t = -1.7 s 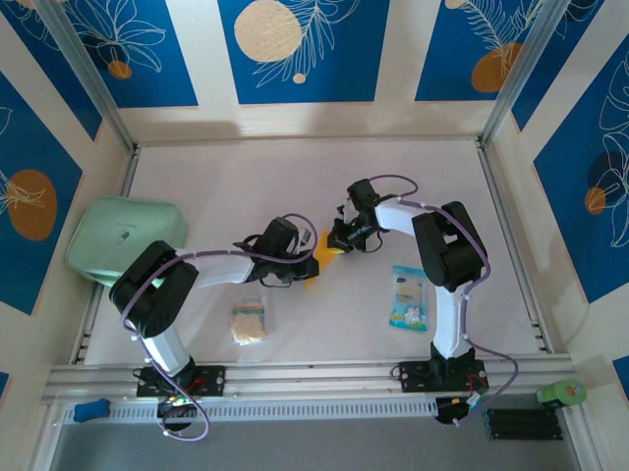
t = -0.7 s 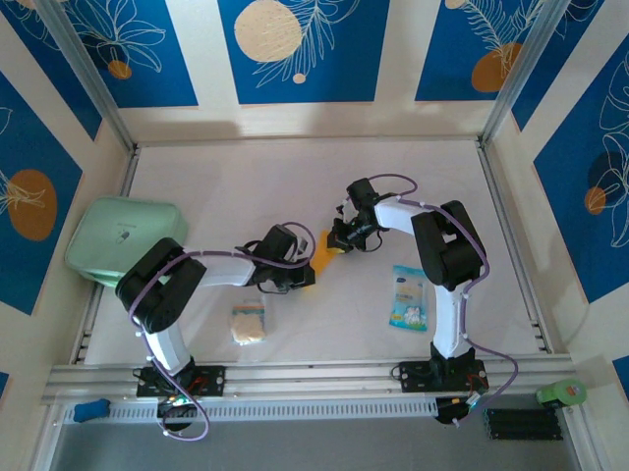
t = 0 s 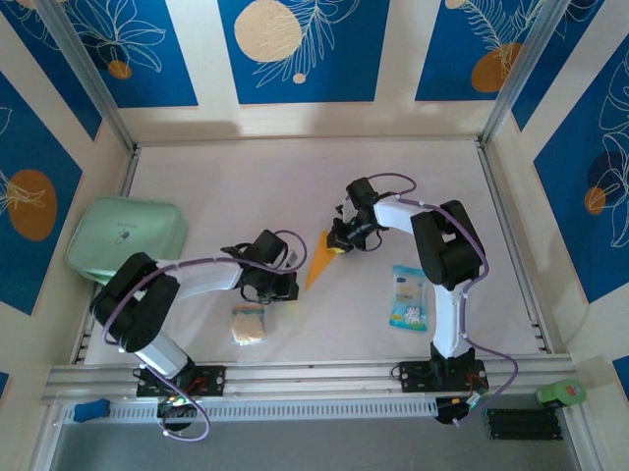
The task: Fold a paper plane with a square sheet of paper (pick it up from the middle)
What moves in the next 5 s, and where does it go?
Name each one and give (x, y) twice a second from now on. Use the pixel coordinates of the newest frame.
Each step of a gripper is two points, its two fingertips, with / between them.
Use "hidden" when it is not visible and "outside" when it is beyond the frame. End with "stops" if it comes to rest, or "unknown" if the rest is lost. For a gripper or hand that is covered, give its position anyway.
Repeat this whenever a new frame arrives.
orange paper plane: (322, 256) (322, 257) (322, 258) (321, 259) (311, 256) (302, 254) (297, 254) stops
robot's left gripper: (296, 298)/(296, 298) (265, 255)/(289, 253) (240, 256)/(272, 250) (238, 259)/(270, 252) (240, 258)/(271, 251) (239, 261)/(268, 251) (268, 261)/(280, 253) (278, 261)/(283, 257) (279, 263)/(284, 260) (279, 258)/(284, 255) (282, 258)/(285, 256)
robot's right gripper: (330, 250)/(331, 250) (328, 233)/(336, 234) (320, 246)/(339, 248) (328, 251)/(341, 253) (337, 255)/(343, 256) (322, 241)/(322, 241) (305, 253)/(305, 253) stops

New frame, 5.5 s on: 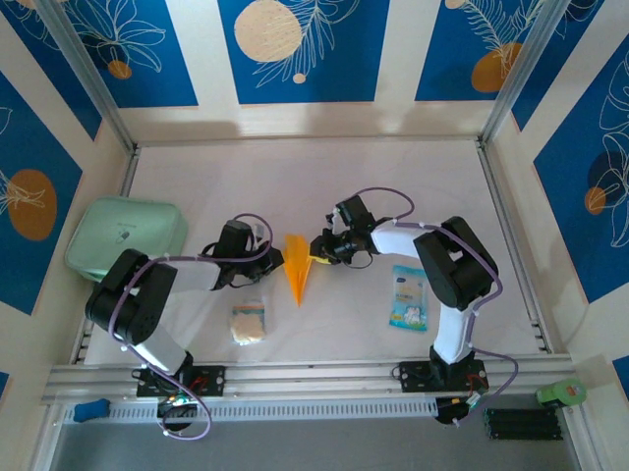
robot's left gripper: (284, 260)/(284, 260) (284, 261)/(284, 261) (272, 263)/(272, 262) (267, 266)/(272, 262) (282, 275)/(288, 271) (293, 275)/(300, 272) (298, 279)/(307, 277) (296, 282)/(309, 280) (295, 281)/(312, 279) (292, 281)/(302, 280) (292, 279)/(294, 279)

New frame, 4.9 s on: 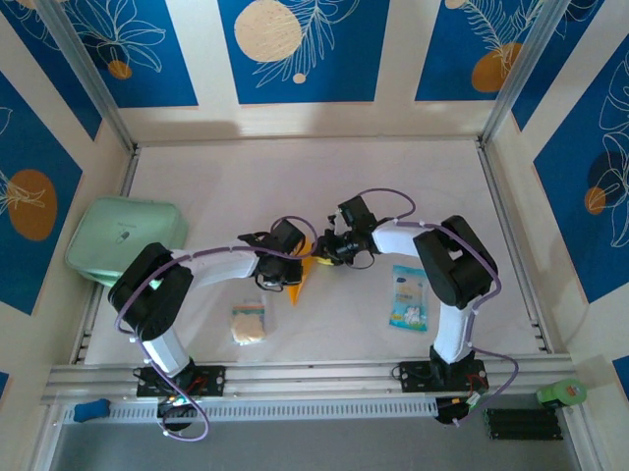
orange paper plane: (299, 263) (295, 257) (298, 255) (299, 238) (303, 209) (306, 201) stops
robot's left gripper: (293, 280)/(296, 280) (289, 266)/(292, 266) (288, 270)/(294, 271) (293, 263)/(293, 263) (297, 215)/(299, 215) (299, 218)/(302, 218) (297, 219)/(304, 219) (297, 218)/(308, 218) (297, 217)/(310, 217) (298, 203)/(312, 202) (267, 183)/(293, 180)
robot's right gripper: (313, 255)/(319, 258) (328, 244)/(338, 248) (330, 245)/(340, 249) (335, 241)/(350, 247) (359, 234)/(378, 241) (360, 236)/(378, 243) (359, 238)/(376, 245) (358, 238)/(376, 244) (358, 238)/(376, 244) (358, 238)/(376, 244) (370, 213)/(395, 220)

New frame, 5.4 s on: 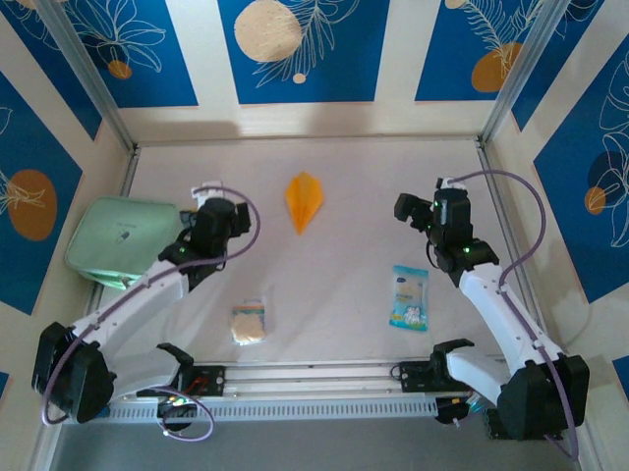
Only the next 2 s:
robot's left gripper: (197, 209)/(236, 204) (168, 241)/(204, 237) (177, 224)/(211, 224) (188, 216)/(221, 220) (189, 216)/(222, 220)
robot's right gripper: (408, 200)/(443, 211) (421, 229)/(455, 238) (412, 218)/(446, 222) (400, 222)/(432, 223) (400, 221)/(432, 222)

